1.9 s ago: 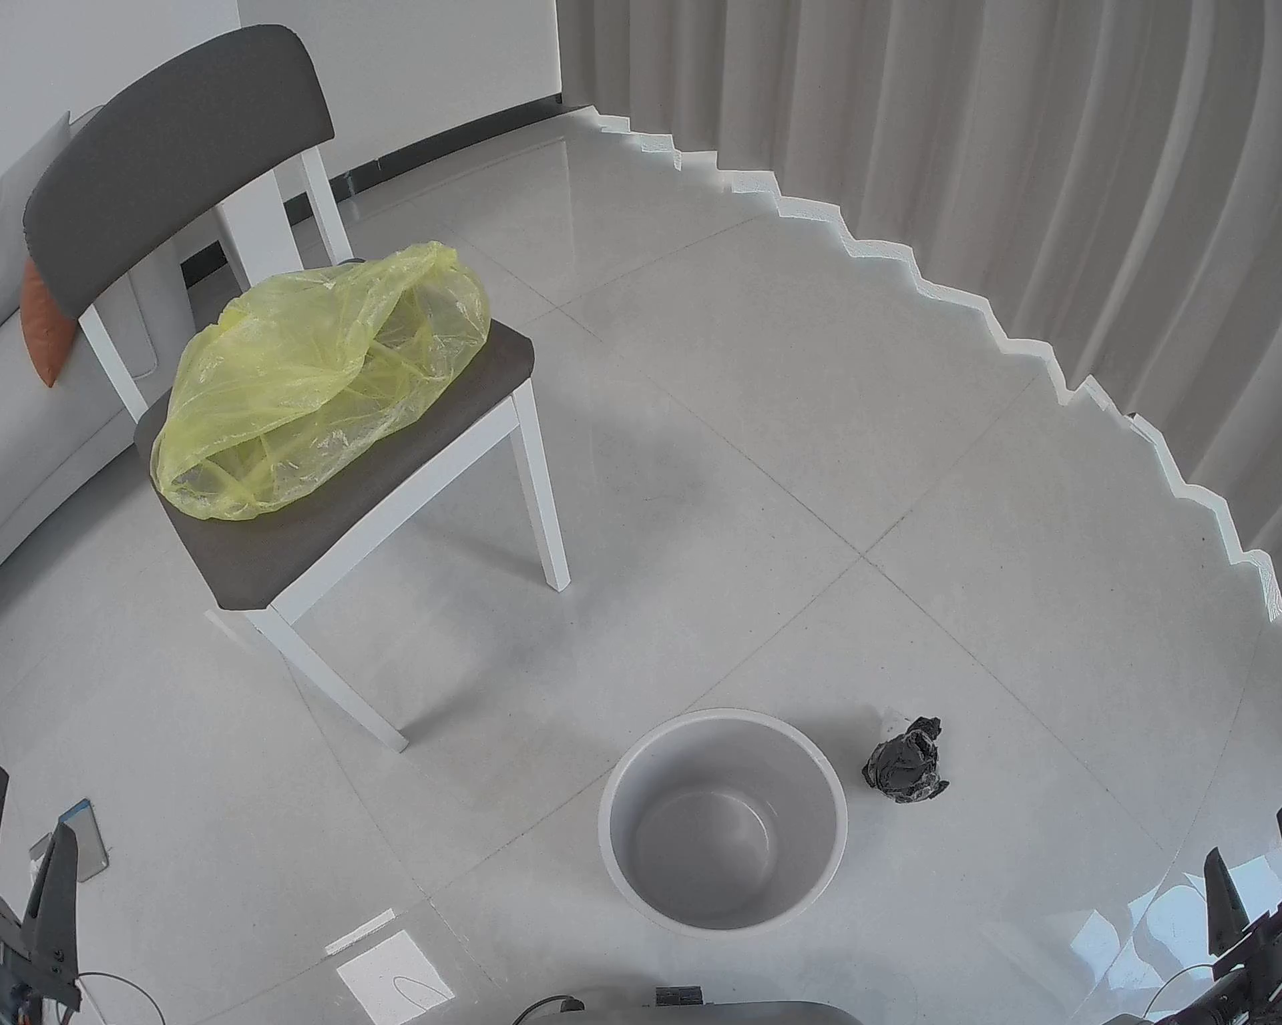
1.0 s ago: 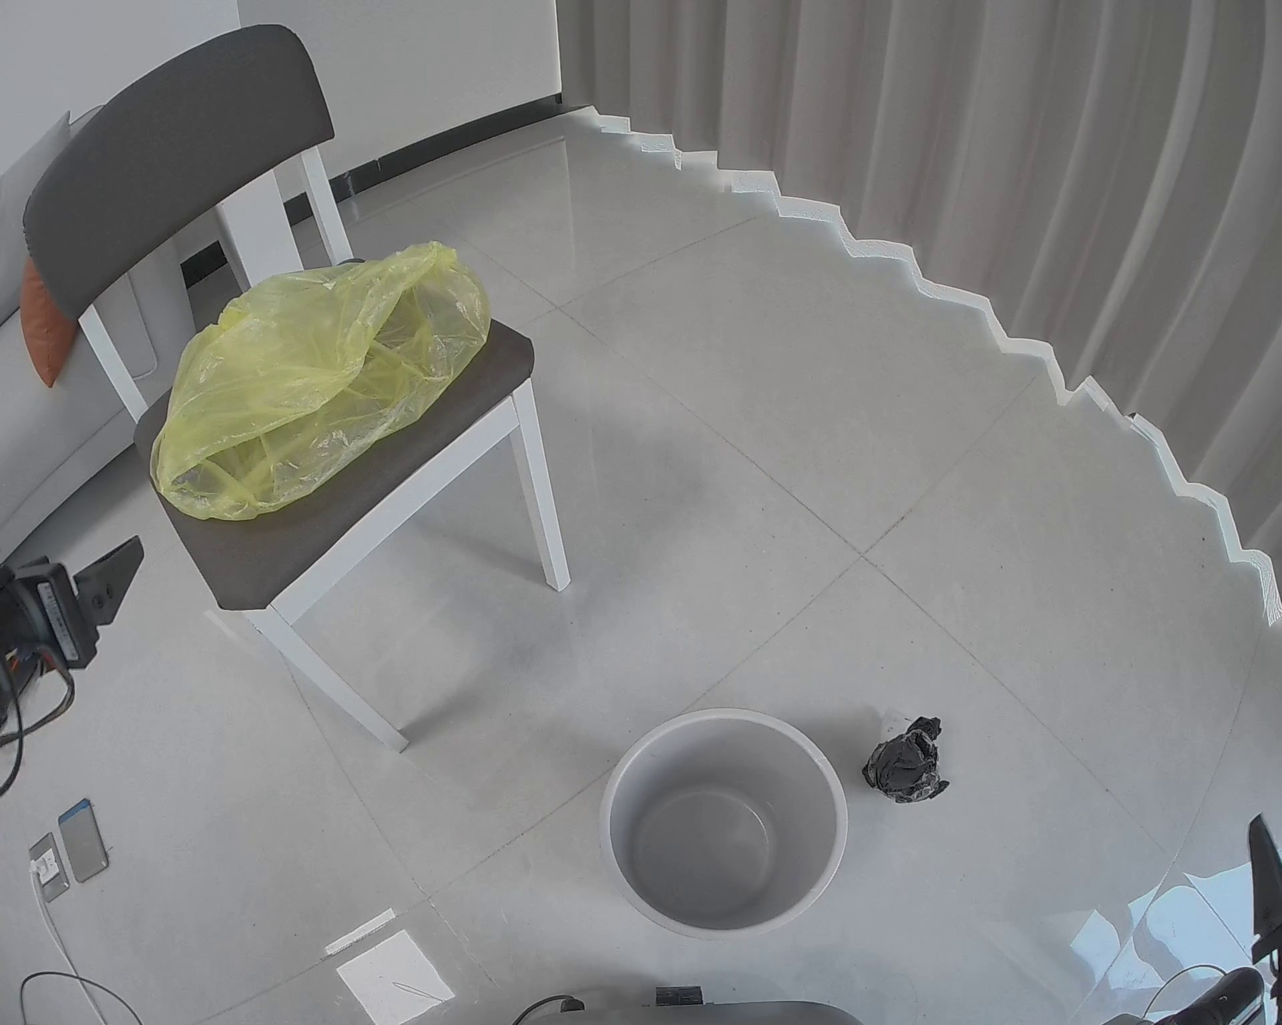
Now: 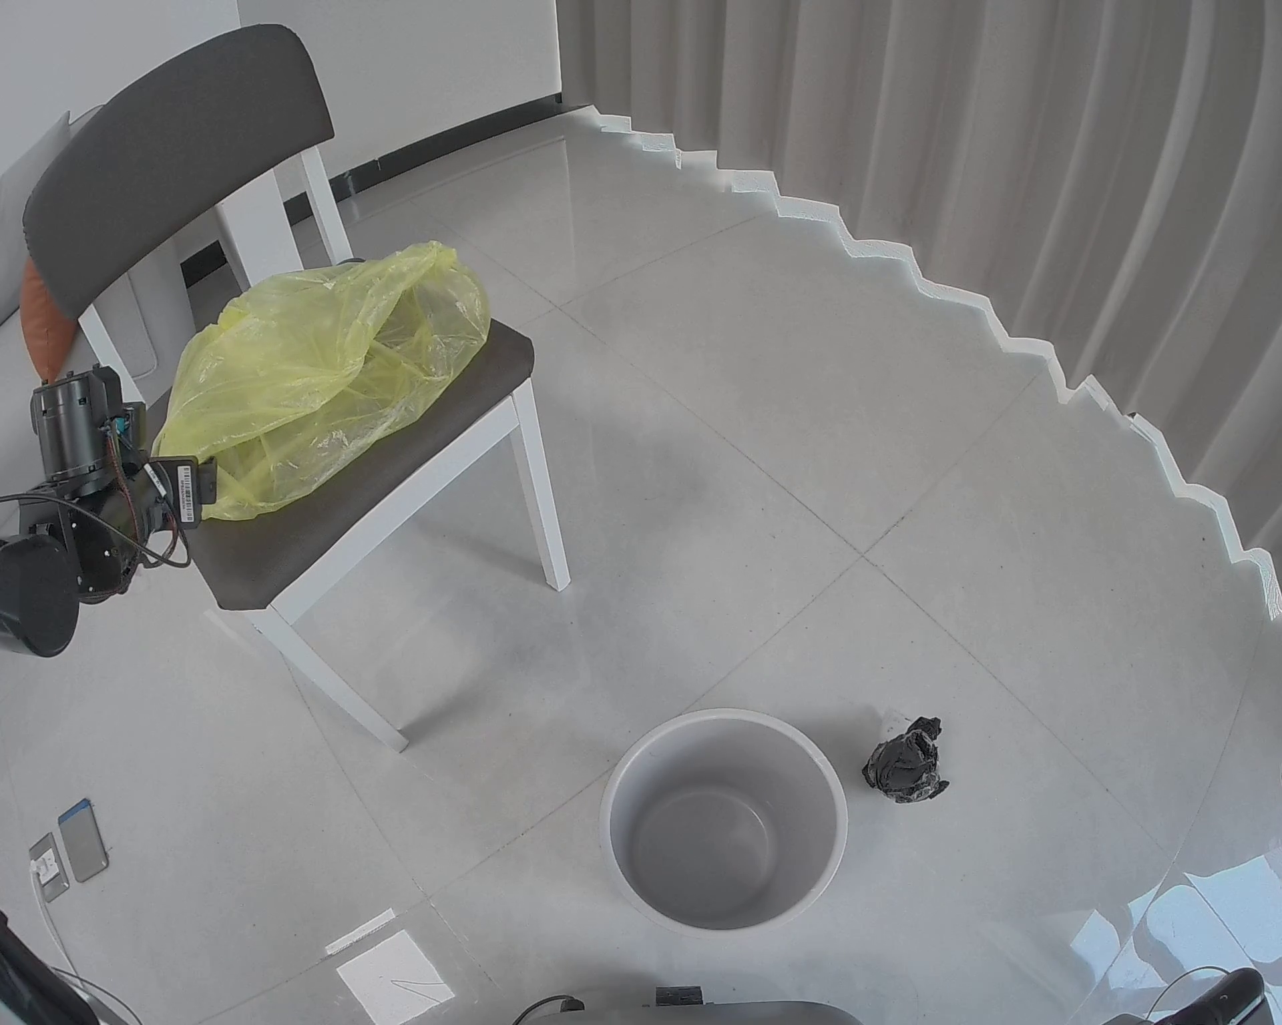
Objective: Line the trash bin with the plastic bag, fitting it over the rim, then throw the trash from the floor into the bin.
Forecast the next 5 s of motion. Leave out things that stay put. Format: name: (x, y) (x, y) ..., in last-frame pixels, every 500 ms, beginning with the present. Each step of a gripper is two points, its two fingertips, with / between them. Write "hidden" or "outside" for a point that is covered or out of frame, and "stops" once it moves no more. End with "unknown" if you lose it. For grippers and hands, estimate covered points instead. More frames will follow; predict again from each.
yellow plastic bag: (320, 380) (320, 380) (320, 380) (320, 380) (325, 363) (408, 406) (510, 466) (569, 535) (605, 568) (620, 534) (621, 513)
robot's left gripper: (120, 473)/(211, 472) (117, 478)/(204, 471) (136, 485)/(222, 473) (180, 482)/(190, 480) (190, 421)/(194, 420) (264, 339)/(270, 342) (210, 360)/(214, 371) (300, 357)/(305, 370) (365, 324)/(370, 336) (381, 267)/(387, 277) (390, 242)/(396, 253)
robot's right gripper: outside outside outside outside outside outside (1268, 537)/outside (1193, 475)/(1244, 453) (1053, 545)/(1113, 511) (974, 638)/(1041, 574) (949, 597)/(956, 592)

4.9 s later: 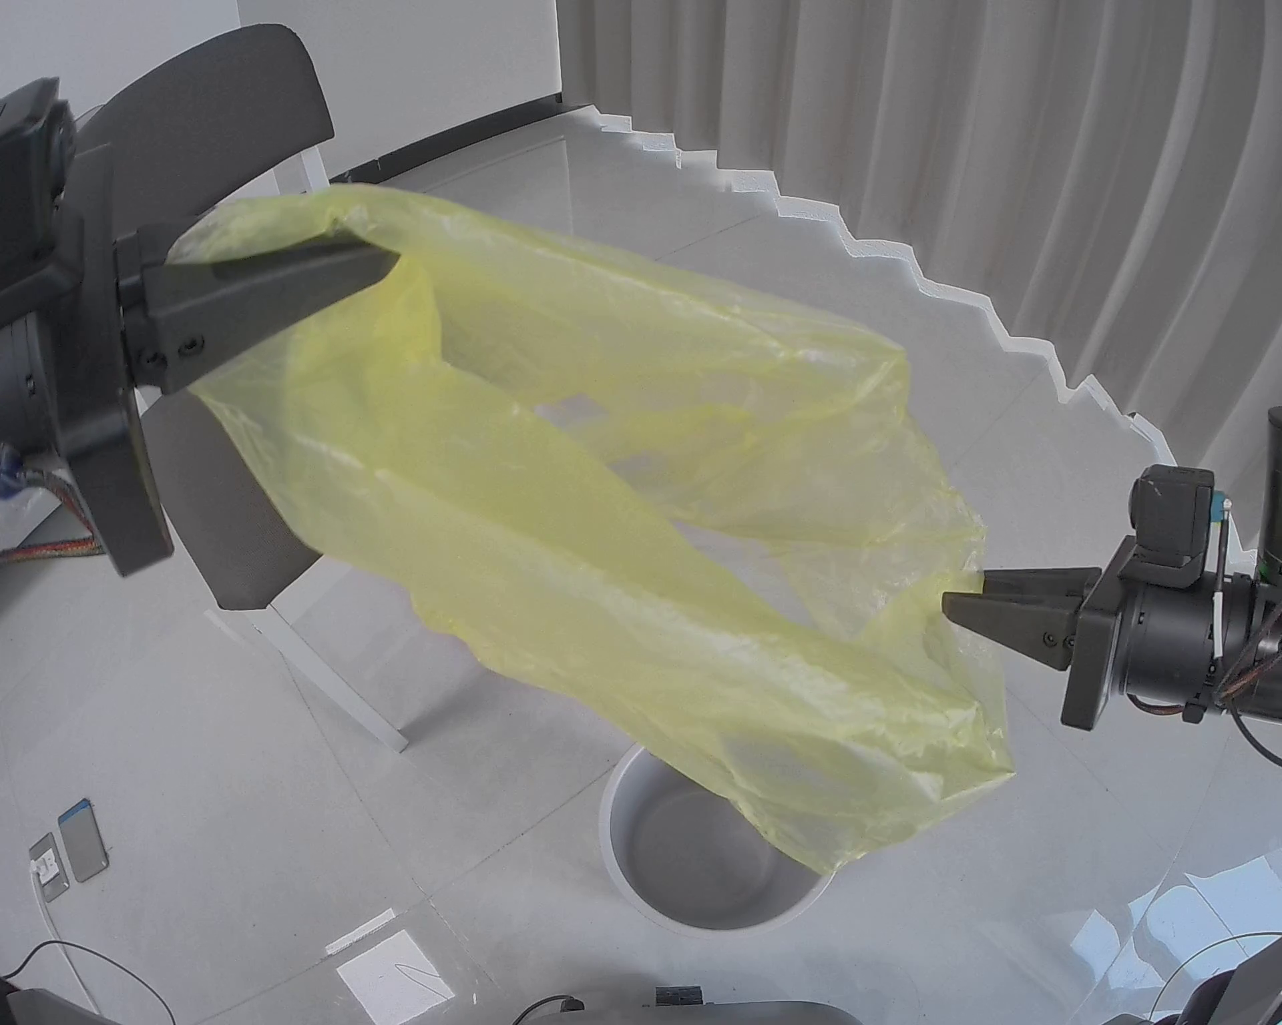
yellow plastic bag: (617, 510) (637, 524) (704, 650) (765, 767) (774, 805) (777, 837) (758, 846) (739, 855) (726, 854) (721, 847) (719, 842)
robot's left gripper: (388, 247)/(394, 258) (408, 299)/(416, 305) (487, 614)/(494, 619) (590, 734)/(596, 739) (648, 793)/(654, 796) (636, 864)/(641, 867) (624, 892)/(629, 895) (593, 898)/(598, 900) (578, 851)/(583, 852) (590, 828)/(595, 829) (591, 782)/(596, 783)
robot's right gripper: (950, 597)/(972, 580) (965, 581)/(969, 578) (963, 599)/(968, 597) (930, 661)/(934, 659) (902, 698)/(906, 696) (906, 732)/(911, 731) (891, 776)/(895, 774) (866, 785)/(870, 783) (868, 766)/(872, 764) (858, 792)/(933, 760) (885, 774)/(962, 734)

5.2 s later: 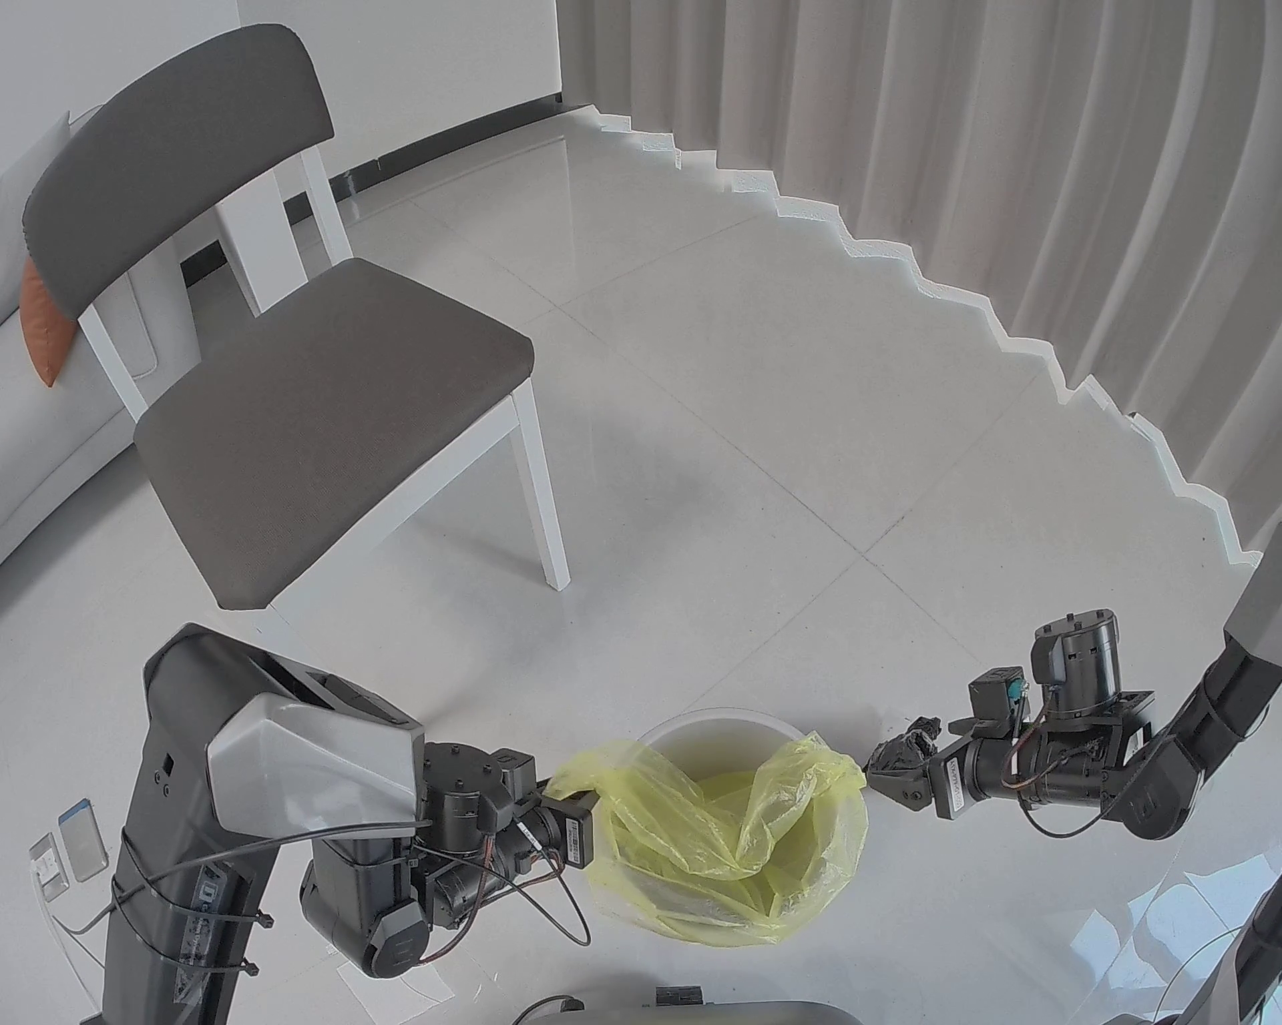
yellow plastic bag: (717, 841) (715, 841) (708, 843) (707, 843) (704, 845) (704, 840) (707, 831) (710, 817) (714, 804) (714, 810) (713, 821)
robot's left gripper: (577, 781)/(599, 788) (507, 788)/(597, 815) (488, 806)/(576, 838) (460, 793)/(552, 827) (456, 778)/(549, 812) (456, 776)/(549, 809) (444, 773)/(537, 803) (440, 768)/(534, 796) (431, 775)/(524, 801) (429, 785)/(522, 810) (437, 787)/(531, 813)
robot's right gripper: (874, 773)/(951, 729) (816, 812)/(892, 743) (740, 870)/(806, 787) (706, 885)/(768, 802) (686, 869)/(742, 788) (703, 822)/(706, 819) (699, 739)/(702, 734) (699, 667)/(702, 663) (688, 635)/(691, 631) (680, 679)/(683, 675) (681, 689)/(692, 673)

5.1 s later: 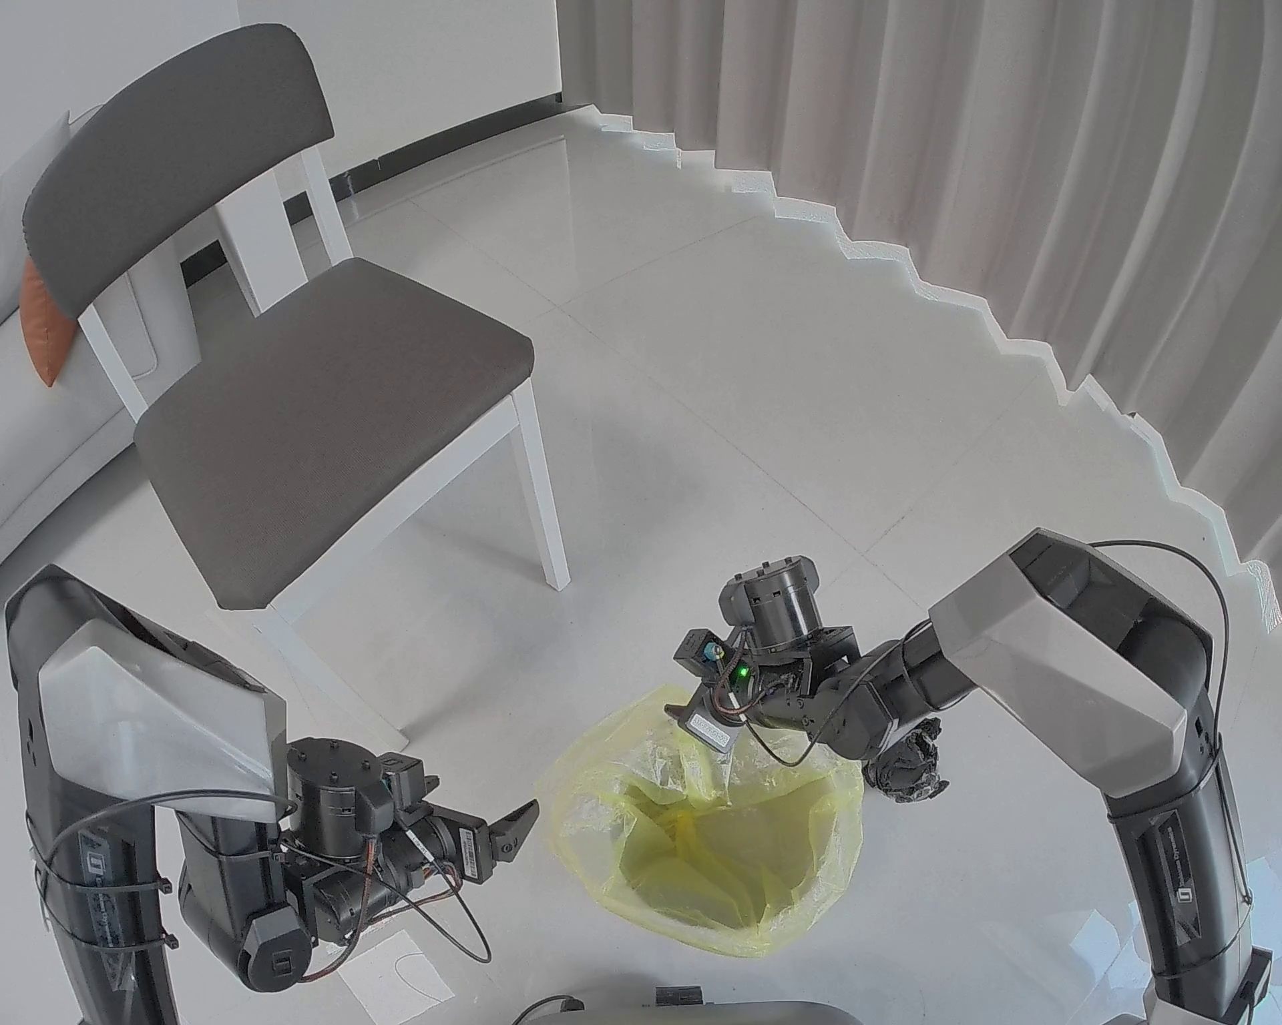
robot's left gripper: (441, 787)/(535, 813) (469, 774)/(566, 804) (512, 788)/(607, 822) (519, 774)/(609, 804) (517, 762)/(607, 790) (518, 761)/(609, 790) (507, 756)/(596, 781) (502, 771)/(587, 794) (498, 795)/(580, 825) (520, 764)/(601, 795) (474, 736)/(558, 762)
robot's right gripper: (671, 703)/(701, 658) (707, 704)/(765, 627) (832, 674)/(904, 626) (867, 725)/(935, 674) (850, 816)/(913, 760) (854, 808)/(916, 758) (858, 790)/(919, 744) (858, 793)/(919, 748) (871, 801)/(931, 754) (867, 800)/(927, 755) (890, 793)/(950, 745)

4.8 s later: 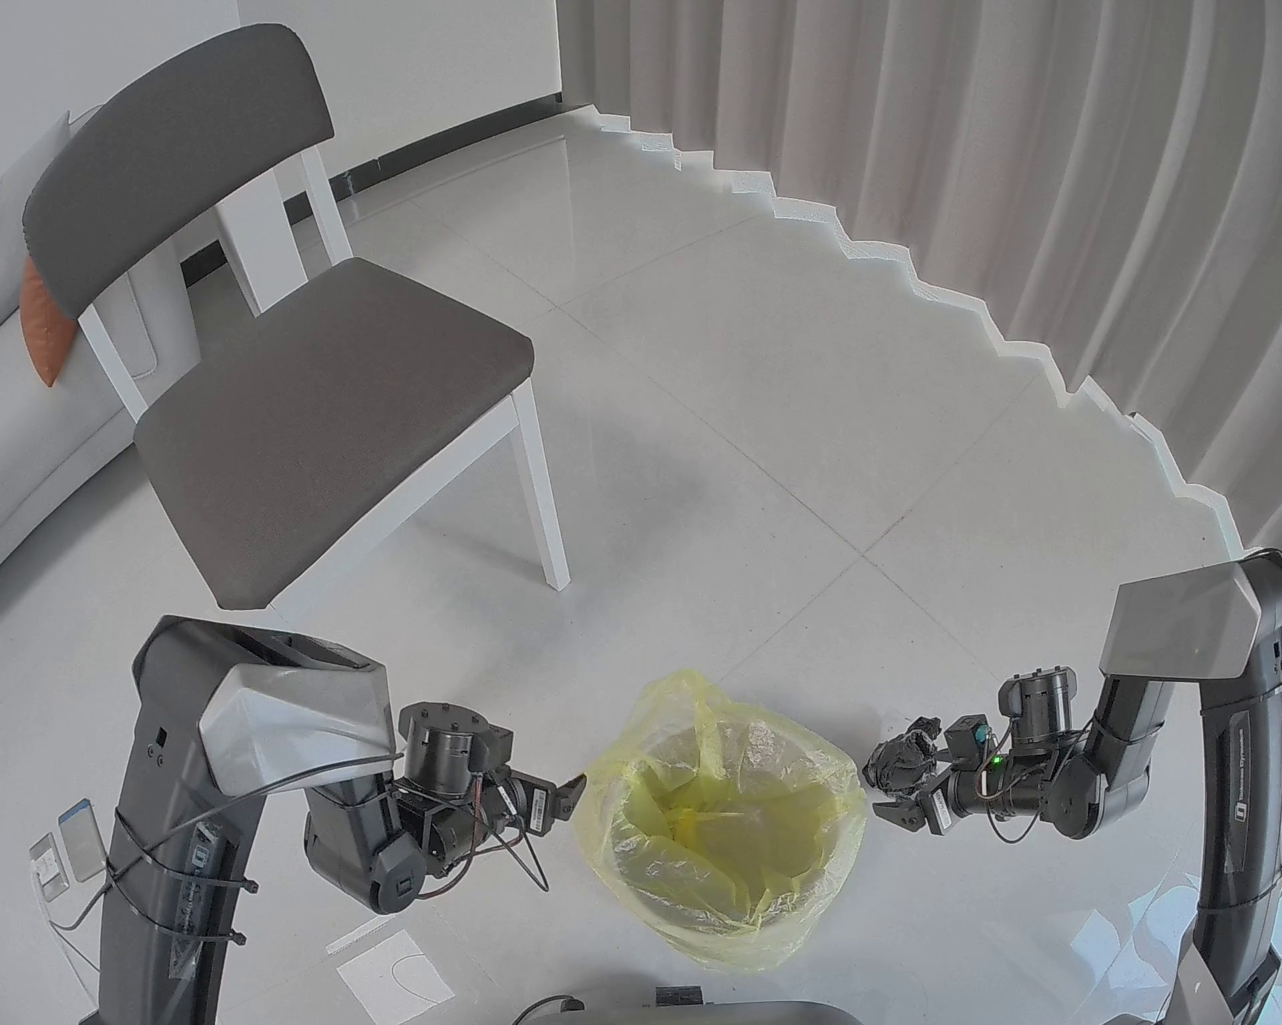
robot's left gripper: (499, 755)/(582, 784) (463, 725)/(547, 750) (506, 730)/(589, 757) (531, 732)/(612, 760) (532, 734)/(613, 762) (531, 735)/(612, 763) (533, 739)/(613, 767) (498, 742)/(579, 767) (467, 718)/(548, 739) (471, 692)/(554, 715) (470, 689)/(554, 712)
robot's right gripper: (876, 804)/(935, 757) (886, 779)/(946, 730) (867, 779)/(928, 724) (843, 786)/(904, 726) (843, 779)/(904, 724) (844, 784)/(903, 732) (845, 786)/(903, 737) (876, 786)/(935, 741) (914, 768)/(974, 727) (903, 756)/(961, 718) (898, 749)/(953, 717)

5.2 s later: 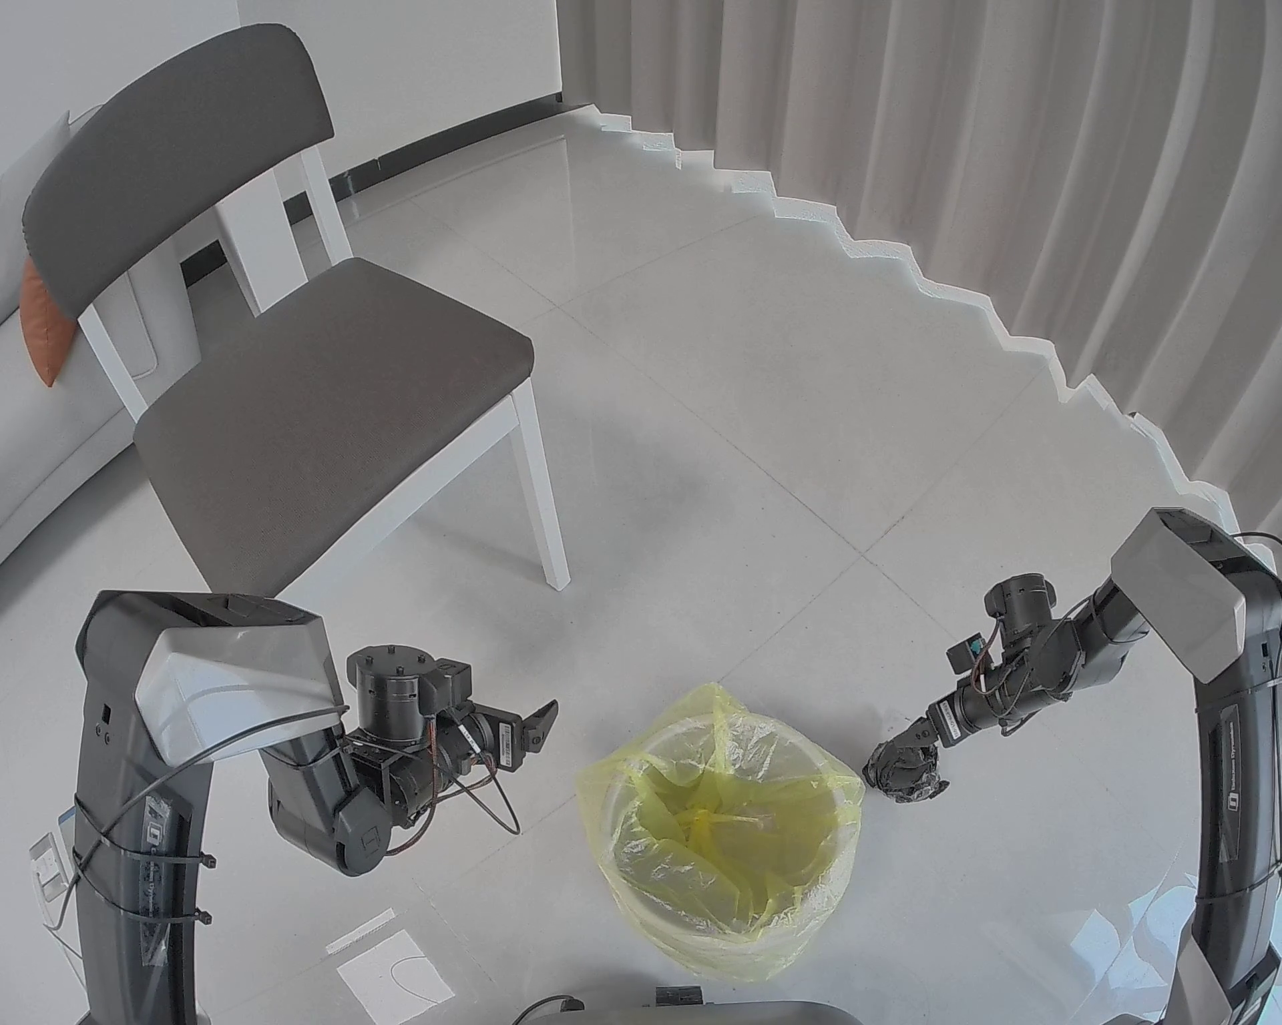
crumpled black trash: (905, 761) (905, 761) (904, 766) (905, 773) (915, 749) (925, 720) (906, 691) (825, 704) (754, 785) (743, 828) (743, 807)
robot's right gripper: (899, 739)/(954, 708) (890, 743)/(946, 712) (885, 757)/(937, 727) (922, 746)/(925, 744) (940, 738)/(943, 736) (965, 700)/(968, 698) (954, 629)/(957, 626) (860, 627)/(863, 622) (775, 746)/(778, 740) (760, 804)/(763, 798) (763, 756)/(766, 751)

